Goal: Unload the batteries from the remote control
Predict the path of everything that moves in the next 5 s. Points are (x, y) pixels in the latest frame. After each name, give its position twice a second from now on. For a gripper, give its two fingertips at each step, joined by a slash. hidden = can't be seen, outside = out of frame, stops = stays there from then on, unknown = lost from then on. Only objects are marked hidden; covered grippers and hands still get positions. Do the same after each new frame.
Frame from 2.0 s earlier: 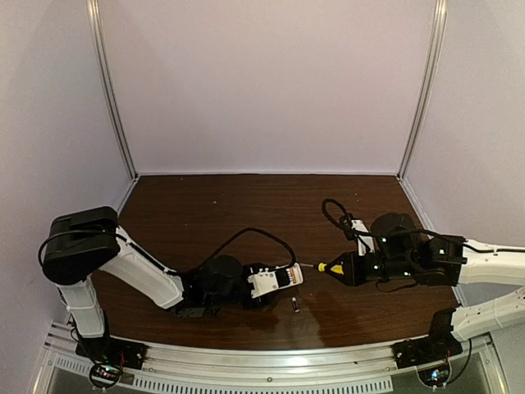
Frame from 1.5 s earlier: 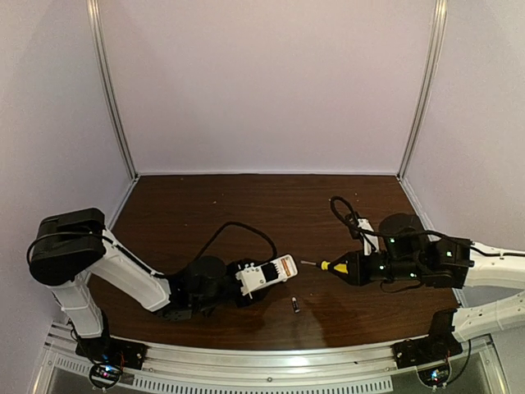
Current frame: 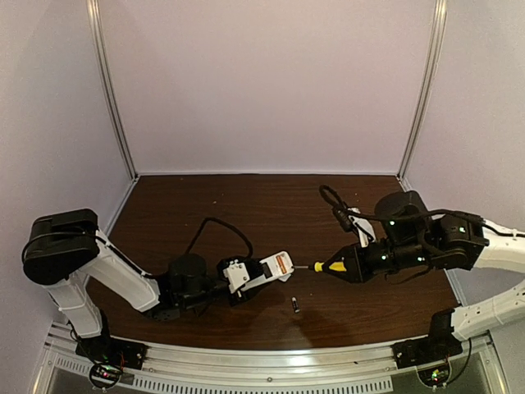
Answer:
white remote control: (267, 273) (271, 278) (273, 280) (273, 280) (273, 281) (273, 282) (273, 282) (272, 282) (272, 283) stops
yellow-handled screwdriver: (326, 267) (322, 277) (318, 273) (317, 274) (318, 279) (317, 283) stops
orange battery: (281, 264) (286, 272) (289, 275) (289, 275) (289, 276) (289, 277) (290, 277) (288, 279) stops
left gripper: (260, 261)/(270, 283) (266, 266)/(272, 290) (268, 268)/(273, 291) (268, 268)/(273, 291) (268, 268)/(273, 292) (268, 269)/(273, 293) (268, 269)/(273, 293) (267, 270)/(272, 294) (267, 271)/(272, 295) (268, 273)/(273, 296) (271, 274)/(275, 297)
right gripper: (324, 263)/(323, 271) (320, 273)/(319, 281) (316, 270)/(315, 278) (315, 271)/(314, 278) (316, 275)/(315, 283) (315, 280)/(315, 287) (317, 278)/(317, 286) (313, 280)/(313, 287) stops

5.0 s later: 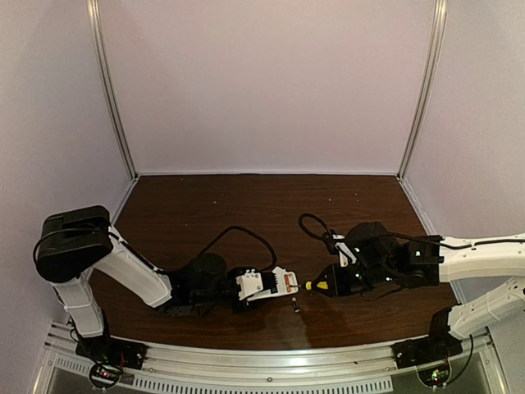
white remote control: (273, 286) (274, 287) (274, 288) (274, 292) (273, 292) (272, 289) (272, 286) (276, 289) (275, 297) stops
yellow-handled screwdriver: (317, 285) (317, 285) (317, 285) (317, 290) (316, 295) (315, 298) (314, 295) (319, 293) (322, 298) (325, 297) (325, 293)
orange battery: (287, 283) (289, 283) (288, 285) (288, 290) (288, 290) (286, 287) (286, 282) (290, 286) (292, 297) stops
left gripper: (271, 274)/(275, 297) (272, 275)/(276, 298) (272, 276)/(276, 299) (273, 280)/(276, 303) (272, 280)/(275, 303) (271, 277)/(275, 300) (270, 273)/(275, 296) (273, 276)/(277, 299) (274, 285)/(274, 309) stops
right gripper: (313, 282)/(313, 289) (313, 282)/(313, 289) (313, 282)/(313, 290) (313, 286)/(313, 294) (313, 291)/(312, 298) (313, 293)/(311, 301) (313, 290)/(310, 297) (319, 289)/(317, 297) (322, 294)/(320, 303) (325, 293)/(323, 301) (325, 289)/(322, 297)

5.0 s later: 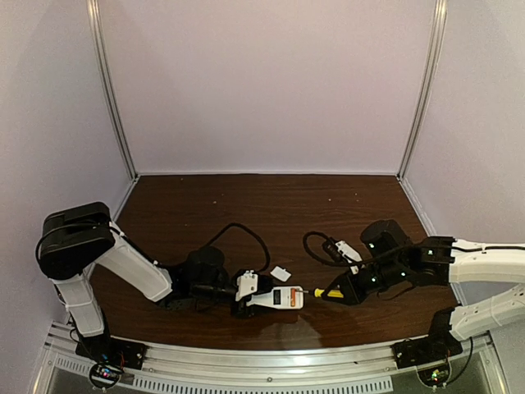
white remote control: (275, 297) (275, 293) (274, 292) (273, 294) (272, 296) (270, 301) (270, 293) (268, 286) (266, 282) (266, 281) (269, 276)
yellow-handled screwdriver: (325, 293) (324, 289) (321, 290) (321, 292) (321, 293) (318, 301) (316, 294) (312, 289) (309, 288) (309, 285) (311, 280)
orange battery: (293, 297) (292, 292) (291, 291) (290, 294) (290, 297) (287, 303) (288, 293) (285, 283) (283, 284) (283, 285) (285, 278)
left gripper: (273, 285)/(272, 309) (274, 281)/(274, 304) (273, 280)/(274, 304) (273, 282)/(273, 306) (272, 284)/(270, 308) (271, 288)/(267, 313) (270, 281)/(268, 305) (266, 274)/(267, 298) (263, 270)/(266, 294) (263, 268)/(266, 293) (266, 263)/(270, 287)
right gripper: (325, 289)/(322, 297) (323, 286)/(321, 294) (319, 286)/(317, 293) (319, 288)/(316, 295) (320, 290)/(317, 297) (319, 297)/(316, 305) (317, 290)/(314, 298) (312, 285)/(308, 293) (309, 284)/(305, 291) (309, 282)/(305, 289) (312, 277)/(308, 284)

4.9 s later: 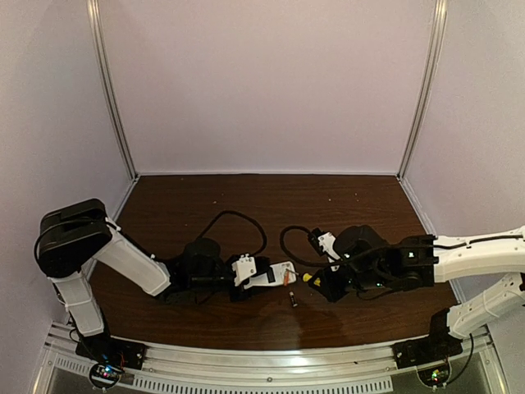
white remote control: (269, 276) (267, 276) (266, 275) (264, 272) (263, 270) (259, 254) (247, 233) (228, 242) (225, 258) (224, 274) (223, 281)
yellow-handled screwdriver: (312, 280) (308, 282) (305, 282) (301, 282) (296, 281) (304, 262) (318, 259) (314, 256) (317, 259) (320, 261) (326, 263)
orange battery: (285, 278) (283, 279) (283, 278) (283, 295) (284, 312) (289, 331) (295, 346) stops
left gripper: (267, 263)/(270, 287) (265, 263)/(269, 287) (263, 263)/(267, 286) (262, 260)/(266, 284) (261, 258)/(264, 281) (255, 243)/(261, 264) (247, 222)/(248, 246) (219, 240)/(235, 252) (215, 258)/(235, 265) (212, 275)/(236, 278) (210, 282)/(237, 283)
right gripper: (313, 277)/(308, 284) (309, 278)/(305, 286) (306, 279)/(302, 286) (302, 278)/(298, 285) (298, 278)/(293, 284) (306, 259)/(301, 264) (321, 257)/(315, 262) (317, 255)/(311, 260) (320, 258)/(315, 263) (325, 261)/(319, 267) (330, 262)/(324, 268)

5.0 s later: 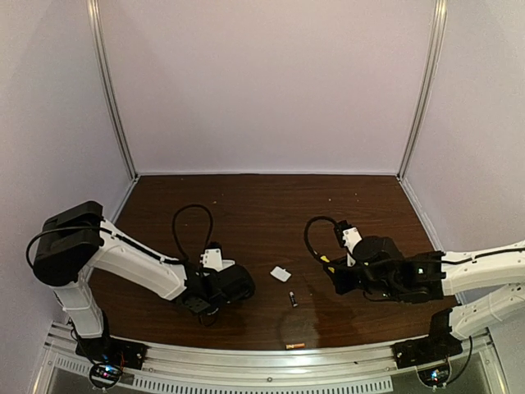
yellow-handled screwdriver: (326, 263) (318, 272) (311, 286) (304, 295) (296, 300) (290, 302) (290, 303) (289, 301) (287, 298) (283, 292) (251, 248)
left gripper: (210, 282)/(237, 283) (218, 270)/(247, 273) (238, 270)/(253, 290) (253, 275)/(257, 308) (274, 286)/(269, 314) (278, 292)/(275, 310) (280, 299)/(278, 304) (279, 297)/(278, 303) (279, 296)/(279, 301) (275, 290)/(276, 296) (244, 249)/(247, 253)
right gripper: (331, 262)/(324, 268) (321, 270)/(315, 277) (314, 283)/(308, 290) (306, 292)/(301, 299) (298, 296)/(294, 304) (293, 299)/(289, 306) (294, 300)/(289, 307) (291, 296)/(291, 307) (289, 293)/(293, 306) (289, 283)/(308, 305) (302, 272)/(322, 298)

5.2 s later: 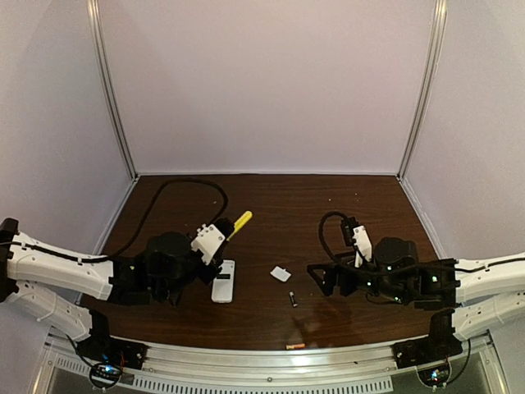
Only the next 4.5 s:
yellow-handled screwdriver: (236, 227) (172, 213) (165, 236) (169, 249) (175, 253) stops
left gripper: (229, 230)/(234, 234) (168, 222)/(173, 223) (162, 243)/(168, 244) (165, 255)/(171, 256) (169, 258)/(177, 259) (164, 254)/(178, 256) (154, 239)/(172, 240) (145, 224)/(166, 224) (136, 213)/(160, 213) (131, 214)/(153, 214)
right gripper: (308, 268)/(326, 295) (309, 267)/(327, 295) (309, 267)/(327, 295) (310, 268)/(328, 295) (310, 268)/(328, 295) (312, 266)/(329, 294) (317, 260)/(332, 289) (322, 253)/(334, 284) (337, 243)/(347, 273) (377, 224)/(382, 247)

